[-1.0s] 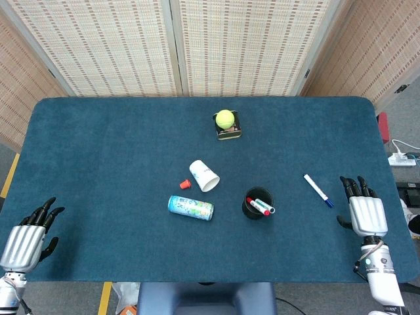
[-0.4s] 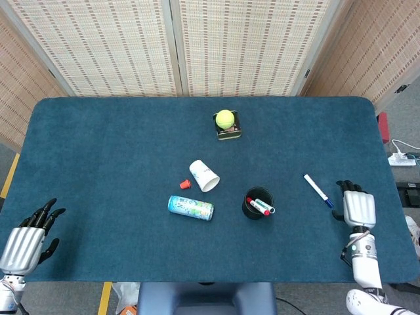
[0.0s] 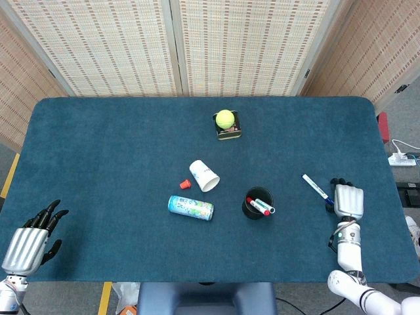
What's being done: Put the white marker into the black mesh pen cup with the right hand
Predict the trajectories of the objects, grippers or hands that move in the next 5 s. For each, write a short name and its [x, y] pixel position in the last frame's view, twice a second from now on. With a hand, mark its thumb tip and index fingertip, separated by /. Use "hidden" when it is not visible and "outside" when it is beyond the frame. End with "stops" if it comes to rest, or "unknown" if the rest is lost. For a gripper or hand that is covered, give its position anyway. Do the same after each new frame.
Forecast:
white marker with blue cap: [318, 190] [320, 190] [318, 191] [308, 191] [296, 190] [285, 188] [276, 190] [271, 195] [260, 196] [257, 196] [262, 196]
white marker with red cap: [258, 206] [258, 206] [258, 206] [258, 206] [258, 206] [258, 206] [258, 206] [258, 206] [256, 206] [247, 206] [255, 204]
white marker with green print: [264, 205] [264, 205] [264, 205] [264, 205] [264, 205] [264, 205] [264, 205] [264, 205] [262, 205] [253, 207] [261, 203]
right robot hand: [327, 205]/[331, 182] [325, 200]/[329, 186] [323, 198]/[326, 188] [315, 197]/[318, 188] [304, 195]/[305, 185] [296, 192]/[291, 178] [287, 192]/[280, 180] [280, 196]/[275, 185] [266, 196]/[260, 184] [261, 198]/[255, 186] [266, 196]/[262, 184]

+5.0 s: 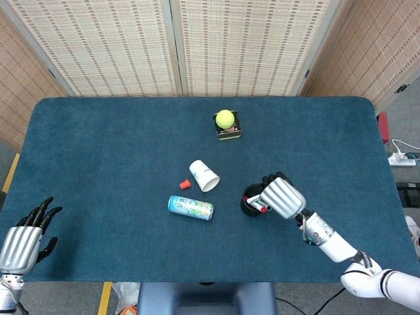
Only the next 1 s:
right robot hand: [266, 196]/[262, 184] [270, 196]/[264, 183] [278, 195]/[266, 173]

